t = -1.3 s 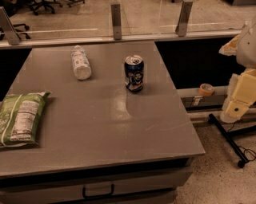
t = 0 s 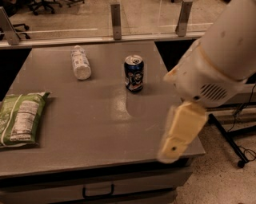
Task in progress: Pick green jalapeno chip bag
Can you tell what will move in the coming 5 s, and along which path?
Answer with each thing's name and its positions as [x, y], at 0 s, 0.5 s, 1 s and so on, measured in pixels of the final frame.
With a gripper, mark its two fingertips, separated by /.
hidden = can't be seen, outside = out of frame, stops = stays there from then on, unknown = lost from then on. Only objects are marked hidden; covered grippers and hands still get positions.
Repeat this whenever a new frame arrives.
green jalapeno chip bag: [21, 120] [21, 120] [21, 120] [21, 120] [21, 120] [20, 120] [19, 120] [17, 121] [15, 120] [14, 119] [12, 118]
robot gripper with yellow fingers: [165, 160]/[165, 78] [133, 169]/[141, 91] [101, 178]/[117, 103] [64, 180]/[88, 108] [32, 169]/[55, 103] [13, 160]/[34, 102] [9, 154]/[28, 107] [4, 148]/[22, 112] [3, 142]/[13, 123] [3, 139]/[11, 125] [2, 137]/[8, 125]

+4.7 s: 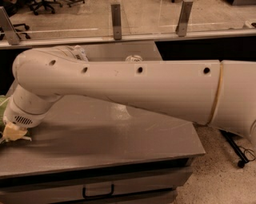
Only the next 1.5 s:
green jalapeno chip bag: [14, 118] [12, 117] [7, 120] [23, 107]
robot gripper with yellow fingers: [2, 138]/[10, 126] [2, 136]/[8, 125] [0, 133]/[3, 124] [21, 120]/[24, 112]

